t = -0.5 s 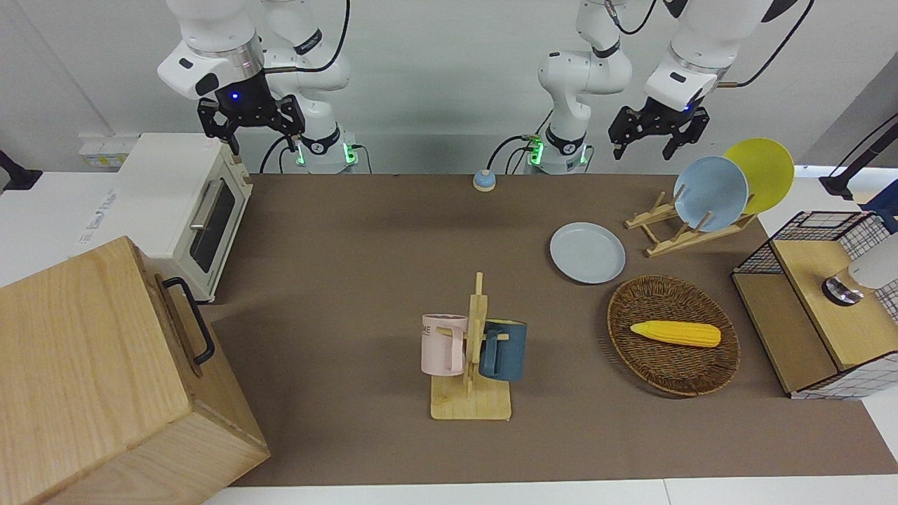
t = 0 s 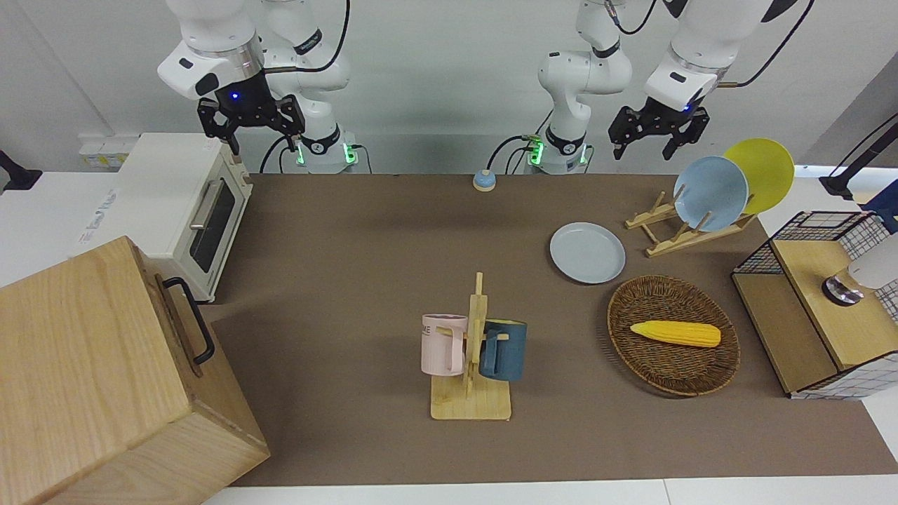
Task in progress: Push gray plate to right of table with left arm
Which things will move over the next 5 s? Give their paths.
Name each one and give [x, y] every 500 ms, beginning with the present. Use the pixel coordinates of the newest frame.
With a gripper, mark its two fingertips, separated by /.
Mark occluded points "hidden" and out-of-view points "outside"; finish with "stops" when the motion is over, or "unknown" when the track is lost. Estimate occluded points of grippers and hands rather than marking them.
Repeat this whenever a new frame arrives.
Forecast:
robot's left gripper: [617, 156]/[662, 156] [617, 156]/[663, 156] [619, 156]/[664, 156] [635, 179]/[676, 176] [633, 211]/[670, 207] [625, 228]/[659, 223] [614, 243]/[644, 237] [613, 248]/[640, 243] [611, 249]/[626, 247] [617, 248]/[618, 248] [609, 249]/[610, 249]

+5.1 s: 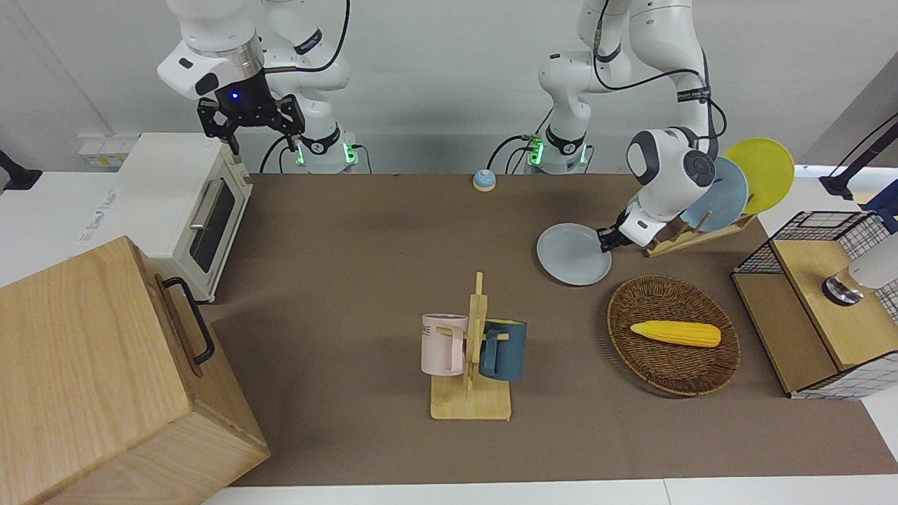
gray plate: [574, 254] [530, 251] [487, 248] [456, 245] [432, 241] [397, 238] [390, 241] stops
robot's left gripper: [604, 249]/[606, 249] [565, 248]/[566, 248] [520, 243]/[521, 243] [477, 239]/[478, 239] [452, 232]/[452, 232] [429, 232]/[430, 232] [420, 236]/[424, 235] [418, 231]/[447, 230] [466, 217]/[502, 218] [529, 211]/[567, 208] [593, 195]/[633, 190]

